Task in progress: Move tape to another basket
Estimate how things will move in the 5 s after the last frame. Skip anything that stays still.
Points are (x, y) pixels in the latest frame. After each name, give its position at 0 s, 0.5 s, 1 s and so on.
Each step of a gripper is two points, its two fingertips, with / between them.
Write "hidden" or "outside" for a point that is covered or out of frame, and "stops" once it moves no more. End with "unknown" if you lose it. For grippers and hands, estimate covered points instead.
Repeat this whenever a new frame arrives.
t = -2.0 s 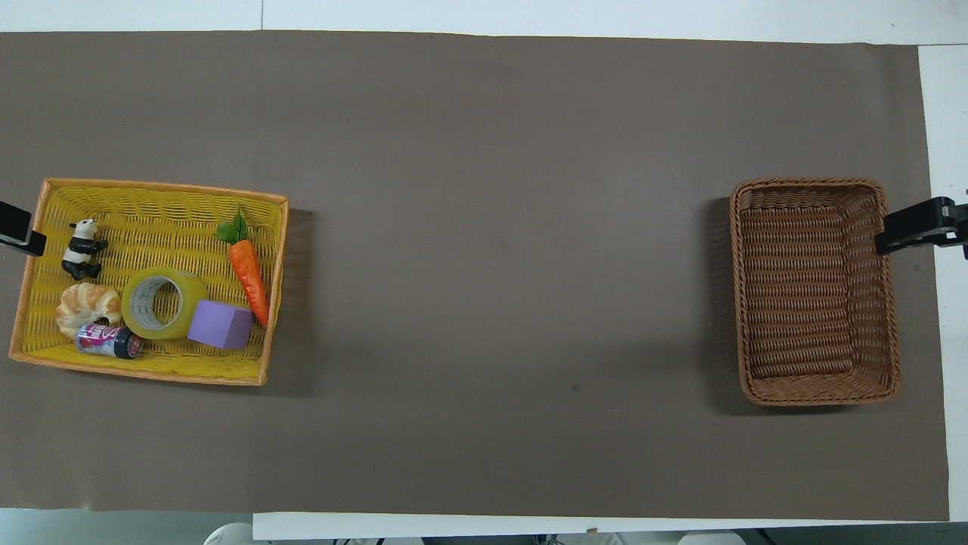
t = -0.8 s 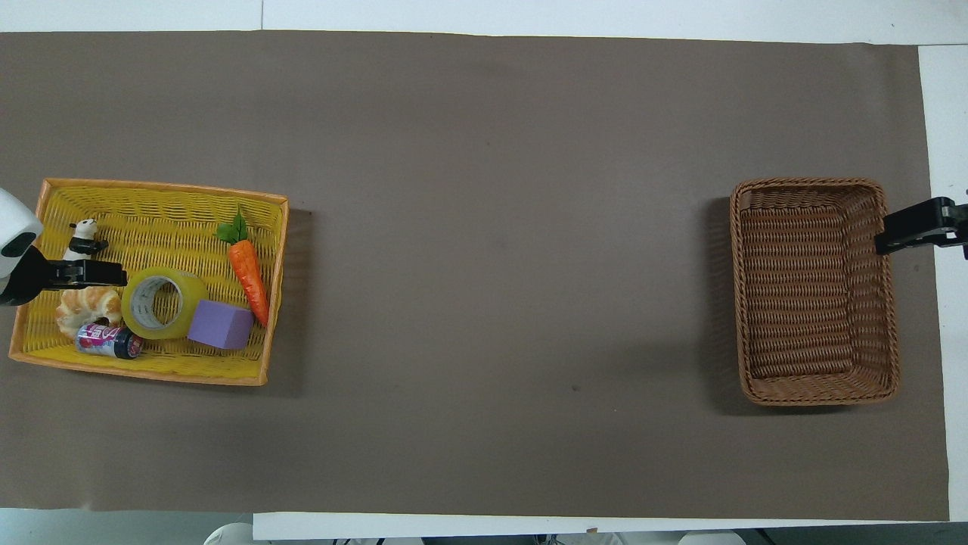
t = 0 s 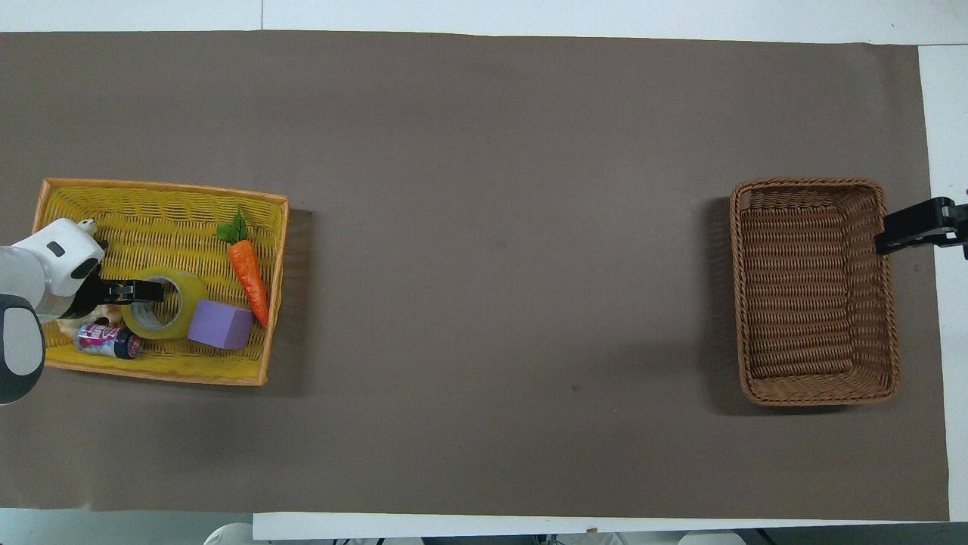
yellow tape roll: (163, 304) (163, 304) (163, 304) (163, 303) (162, 287) (176, 187) (389, 182) (434, 193) (427, 190) stops
robot's left gripper: (153, 292)/(101, 296) (151, 292)/(112, 294) (159, 299)/(120, 300) (164, 306)/(129, 307) (150, 295)/(137, 294) (131, 192)/(115, 193) (379, 189)/(363, 193) (405, 202)/(390, 205) stops
robot's right gripper: (965, 249)/(882, 245) (965, 249)/(882, 245) (965, 249)/(882, 245) (965, 249)/(882, 245) (965, 249)/(882, 245) (965, 249)/(882, 245) (965, 249)/(882, 245) outside/(896, 256) (846, 236)/(796, 238) (619, 181)/(587, 166) (529, 184)/(500, 163)

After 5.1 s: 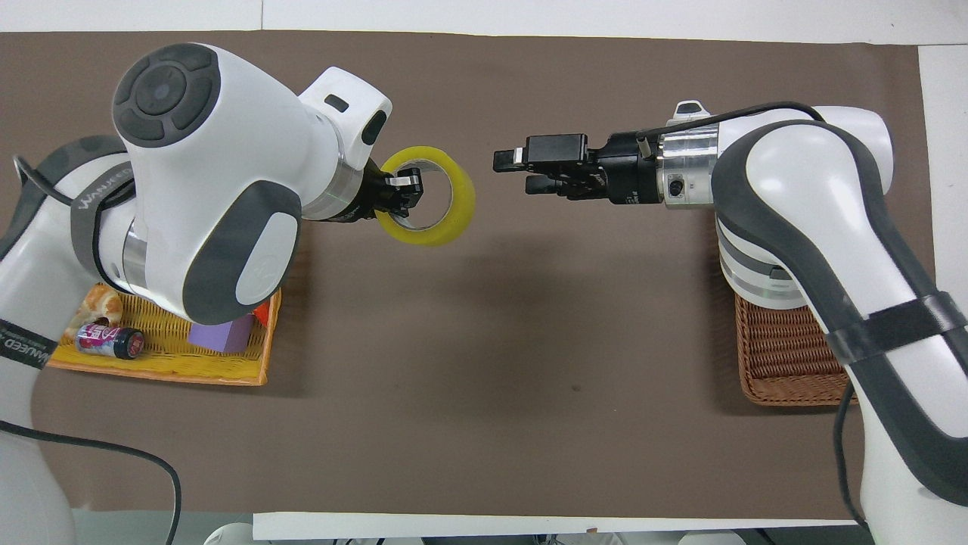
yellow tape roll: (423, 195) (416, 191) (414, 190) (413, 186) (412, 186) (412, 185) (414, 182) (523, 187) (702, 198) (802, 246) (791, 283)
robot's left gripper: (398, 206)/(383, 210) (390, 202)/(375, 206) (388, 202)/(373, 206) (389, 197)/(374, 202) (389, 196)/(374, 201) (388, 196)/(373, 200) (355, 146)/(295, 172) (89, 137)/(22, 168) (49, 158)/outside (12, 166)/outside (15, 178)/outside
robot's right gripper: (526, 184)/(497, 163) (485, 189)/(455, 165) (475, 194)/(447, 168) (459, 200)/(427, 177) (452, 195)/(429, 179) (449, 194)/(430, 181) (450, 195)/(430, 182) (502, 188)/(485, 177) (719, 202)/(713, 190) (841, 262)/(836, 254) (808, 293)/(802, 290)

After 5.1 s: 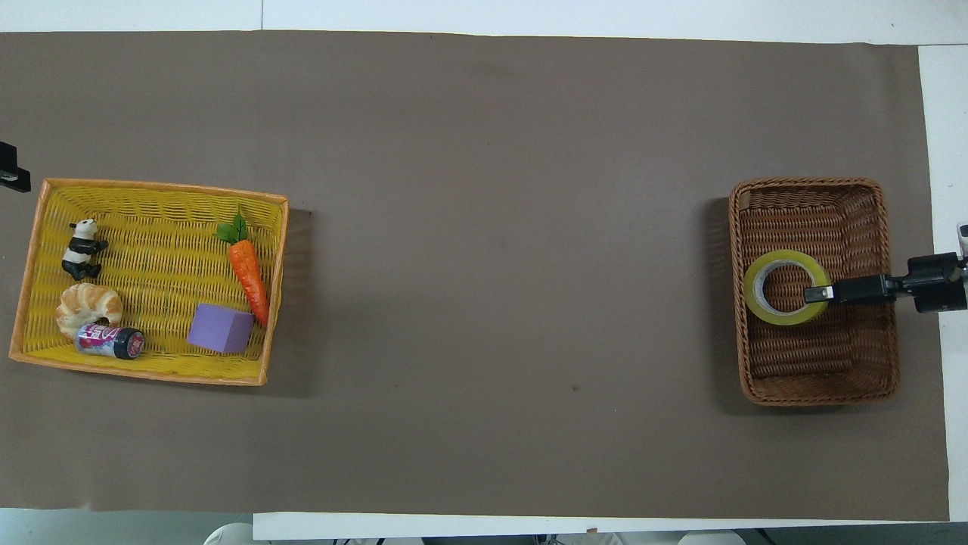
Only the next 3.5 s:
robot's left gripper: (16, 180)/outside (11, 196)/outside (10, 205)/outside outside (7, 242)/outside (2, 217)/outside outside outside
robot's right gripper: (808, 297)/(801, 294) (813, 303)/(806, 301) (850, 288)/(833, 289) (935, 236)/(891, 253) outside/(925, 251) outside/(897, 236) outside/(913, 246) outside/(911, 249)

